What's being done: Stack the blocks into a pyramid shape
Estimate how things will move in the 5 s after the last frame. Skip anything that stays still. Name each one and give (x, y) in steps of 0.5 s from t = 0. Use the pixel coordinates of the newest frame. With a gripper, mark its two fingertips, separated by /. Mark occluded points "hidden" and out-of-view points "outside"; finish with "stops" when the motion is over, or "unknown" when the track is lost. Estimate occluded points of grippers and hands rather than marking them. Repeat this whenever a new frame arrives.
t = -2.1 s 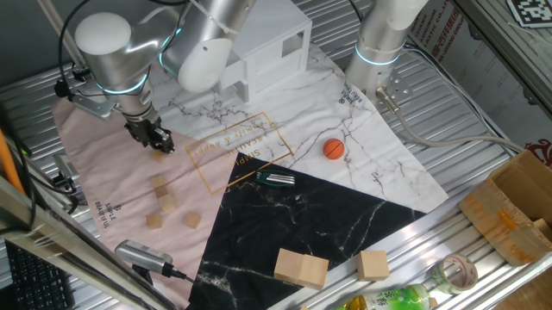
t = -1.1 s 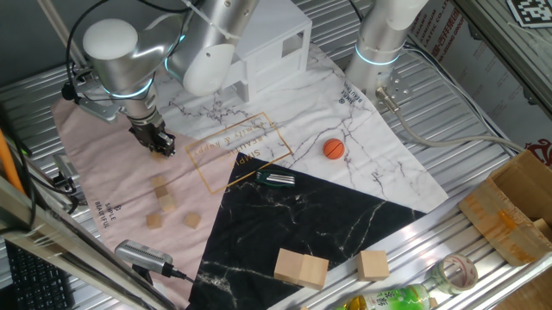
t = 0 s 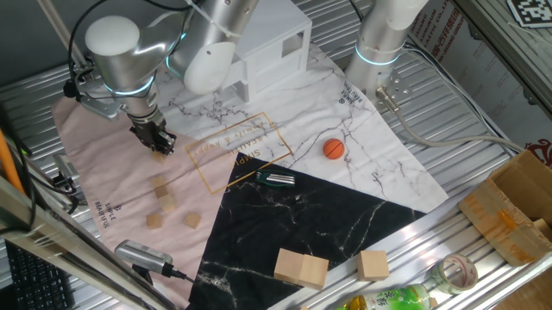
small wooden cube: (160, 155) (159, 156) (159, 157) (158, 159) (158, 162) (159, 166) (158, 168) stops
gripper: (165, 156)/(158, 152) (166, 155)/(157, 153) (165, 156)/(156, 154) (164, 157)/(155, 157) (163, 160)/(154, 161) (164, 164)/(155, 166) (164, 164)/(155, 167) (161, 167)/(152, 170) stops

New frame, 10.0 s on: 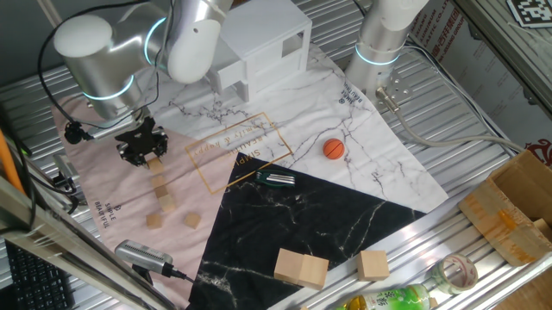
small wooden cube: (154, 164) (154, 164) (156, 171) (156, 177) (156, 178) (157, 180) stops
gripper: (160, 162)/(151, 166) (160, 161)/(150, 166) (162, 166)/(152, 170) (161, 172)/(152, 176) (161, 175)/(152, 179) (162, 178)/(153, 181) stops

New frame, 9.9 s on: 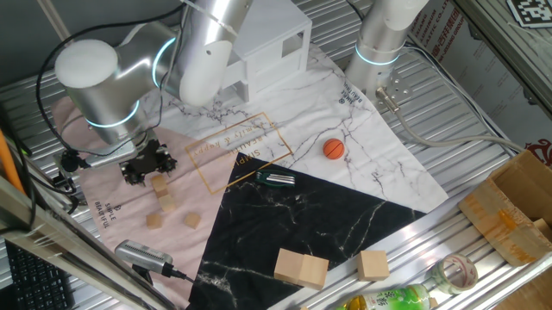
gripper: (168, 178)/(146, 187) (166, 197)/(146, 203) (169, 205)/(154, 209) (171, 205)/(155, 209) (170, 207)/(155, 211) (170, 206)/(155, 210) (171, 206)/(156, 210) (170, 208)/(154, 211) (158, 221)/(143, 225) stops

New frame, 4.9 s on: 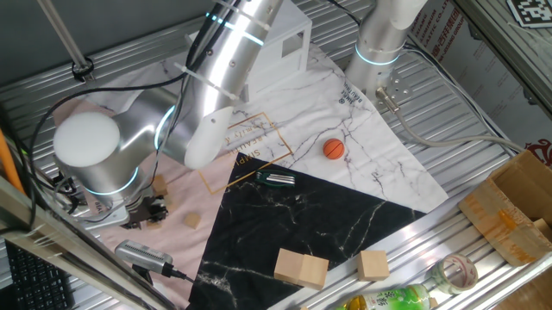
small wooden cube: (154, 221) (154, 221) (154, 221) (153, 221) (153, 221) (151, 223) (150, 226) (152, 222) (155, 218) (160, 208) (162, 202)
gripper: (157, 222)/(142, 226) (160, 218)/(145, 222) (160, 218)/(145, 222) (159, 219)/(145, 223) (157, 220)/(147, 223) (156, 222)/(146, 224) (155, 225)/(145, 228) (160, 220)/(150, 224) (161, 213)/(151, 218) (165, 203)/(155, 208) (168, 198)/(159, 202)

